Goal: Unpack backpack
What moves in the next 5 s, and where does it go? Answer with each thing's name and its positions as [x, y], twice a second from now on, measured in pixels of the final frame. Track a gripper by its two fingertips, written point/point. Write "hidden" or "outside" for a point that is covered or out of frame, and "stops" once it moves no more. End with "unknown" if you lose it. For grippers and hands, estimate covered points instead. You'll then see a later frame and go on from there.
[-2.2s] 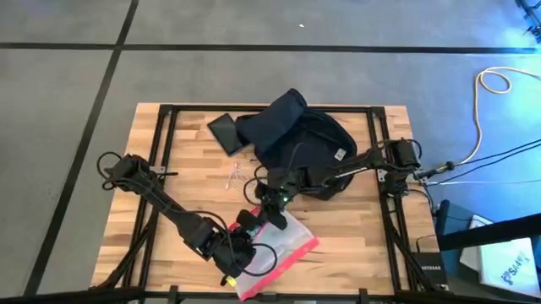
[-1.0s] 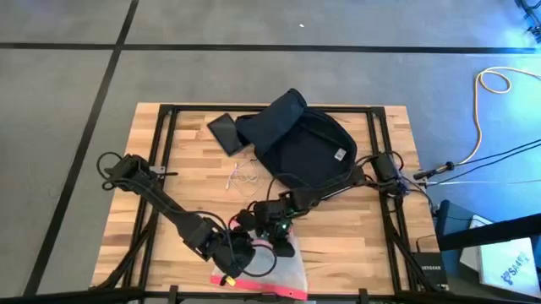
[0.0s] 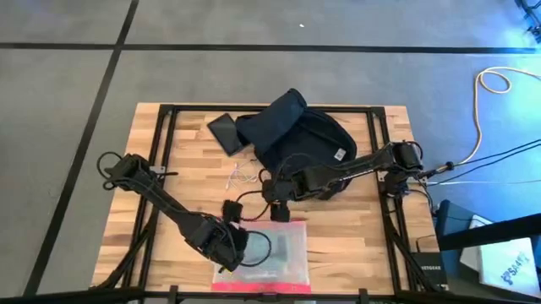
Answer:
translucent pouch with pink trim: [261, 256] [261, 256] [261, 256] [261, 256] [261, 256] [261, 256] [262, 255] [258, 249] [248, 236] [242, 236] [241, 244]
left gripper: [232, 237]/[242, 250] [222, 225]/[231, 236] [217, 220]/[225, 229] [217, 224]/[224, 232] [217, 223]/[224, 231] [220, 220]/[228, 229] [223, 222]/[228, 227] [223, 220]/[225, 222] [216, 215]/[217, 218] [210, 223]/[210, 226] [209, 229]/[208, 233]
right gripper: [253, 193]/[255, 207] [260, 207]/[263, 224] [265, 214]/[268, 233] [266, 213]/[269, 233] [266, 215]/[269, 234] [266, 216]/[269, 235] [266, 216]/[269, 236] [264, 210]/[265, 230] [256, 196]/[256, 217] [244, 193]/[244, 214] [226, 205]/[230, 225]

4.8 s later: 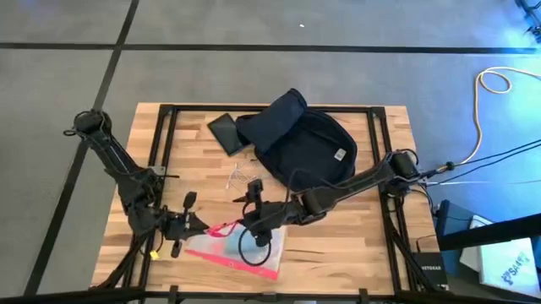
right gripper: [232, 201]/[236, 221] [219, 213]/[224, 234] [215, 218]/[219, 237] [216, 220]/[219, 236] [216, 228]/[219, 234] [215, 228]/[218, 235] [214, 225]/[218, 237] [213, 224]/[217, 237] [215, 230]/[218, 234] [221, 215]/[223, 217] [229, 219]/[231, 221]

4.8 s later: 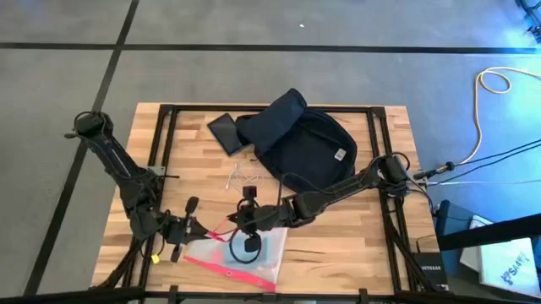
translucent pouch with pink trim: [241, 253] [241, 253] [242, 249] [243, 227] [243, 222] [244, 211] [246, 209] [248, 207] [250, 205] [258, 200] [271, 189]
left gripper: [211, 233]/[210, 237] [212, 231]/[211, 236] [215, 226]/[216, 231] [208, 203]/[211, 207] [202, 198]/[206, 201] [200, 191]/[205, 194] [201, 189]/[206, 193] [201, 188]/[206, 191] [201, 187]/[206, 189] [214, 179]/[219, 182] [232, 167]/[237, 169]
right gripper: [227, 216]/[229, 219] [233, 223]/[235, 225] [248, 213]/[249, 215] [264, 213]/[265, 216] [281, 212]/[283, 215] [304, 209]/[306, 212] [311, 210]/[312, 213] [317, 211]/[319, 214] [324, 212]/[325, 215] [321, 202]/[323, 205] [322, 184]/[325, 188]

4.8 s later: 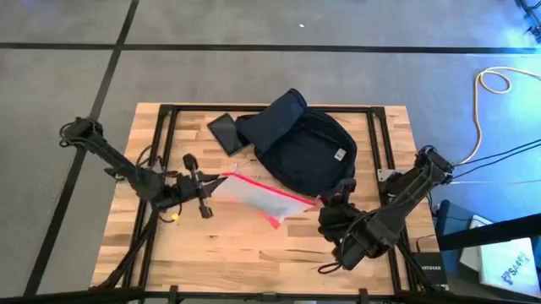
translucent pouch with pink trim: [263, 197] [284, 177] [301, 161] [304, 162] [308, 163] [304, 166] [300, 171] [293, 178] [287, 186] [288, 190] [290, 196]
navy backpack: [300, 145] [300, 145] [300, 145] [298, 146] [297, 147] [292, 152] [287, 158] [280, 166] [273, 175] [273, 180] [275, 186]
white cable: [243, 177] [243, 177] [243, 177] [243, 178] [243, 179] [239, 181] [235, 185] [226, 195] [215, 207] [213, 210] [212, 213]
left gripper: [222, 175]/[227, 177] [247, 154]/[252, 156] [267, 137]/[272, 139] [270, 136]/[274, 138] [273, 135]/[277, 138] [270, 136]/[273, 140] [265, 137]/[269, 143] [262, 144]/[264, 159] [261, 154]/[259, 178] [264, 158]/[263, 180] [264, 167]/[268, 182]
right gripper: [319, 196]/[321, 199] [328, 167]/[330, 171] [336, 145]/[338, 150] [343, 150]/[345, 154] [350, 155]/[352, 159] [362, 160]/[359, 169] [365, 169]/[359, 182] [348, 188]/[344, 202] [327, 205]/[327, 221] [310, 206]/[310, 222] [289, 202]/[289, 216]

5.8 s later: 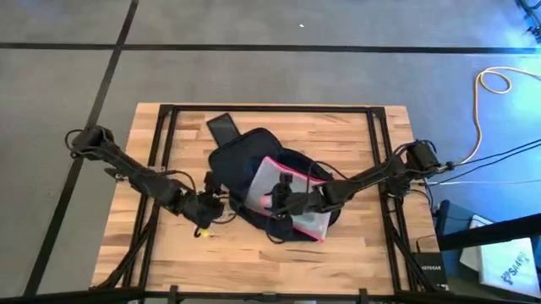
left gripper: [236, 191]/[237, 207] [237, 192]/[240, 204] [237, 186]/[240, 199] [238, 185]/[240, 189] [233, 182]/[237, 186] [232, 181]/[235, 184] [230, 179]/[233, 182] [245, 189]/[247, 192] [257, 193]/[258, 197] [254, 192]/[254, 197] [245, 194]/[244, 203]
right gripper: [264, 194]/[265, 209] [264, 196]/[265, 210] [264, 198]/[265, 211] [268, 174]/[266, 187] [266, 169]/[265, 182] [259, 160]/[258, 174] [263, 168]/[263, 183] [304, 190]/[303, 207] [321, 203]/[322, 216] [320, 203]/[321, 215] [316, 205]/[317, 214]

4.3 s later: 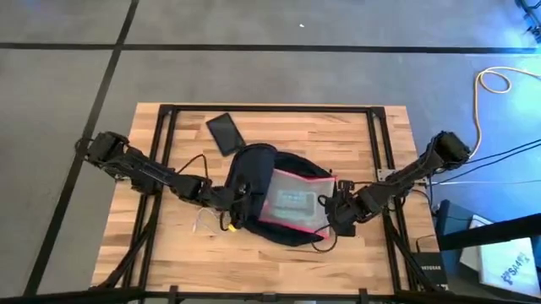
translucent pouch with pink trim: [295, 202] [289, 201] [284, 201] [279, 200] [277, 201] [275, 201] [273, 201] [269, 200] stops
navy backpack: [279, 195] [274, 195] [269, 194] [265, 194] [262, 195] [259, 195] [257, 196] [254, 193] stops
white cable: [211, 220] [209, 219] [206, 218] [204, 218] [203, 217] [201, 216] [199, 215] stops
left gripper: [258, 191]/[259, 195] [249, 193]/[248, 201] [240, 195]/[238, 207] [237, 198]/[238, 215] [272, 204]/[269, 220] [288, 209]/[285, 225] [290, 213]/[287, 227] [286, 214]/[283, 226] [281, 215]/[279, 226] stops
right gripper: [321, 202]/[322, 215] [318, 204]/[318, 214] [314, 207]/[315, 213] [311, 208]/[312, 213] [309, 208]/[310, 212] [306, 208]/[307, 212] [305, 209]/[306, 213] [304, 207]/[305, 216] [314, 213]/[315, 225] [303, 219]/[305, 233] [288, 219]/[292, 235]

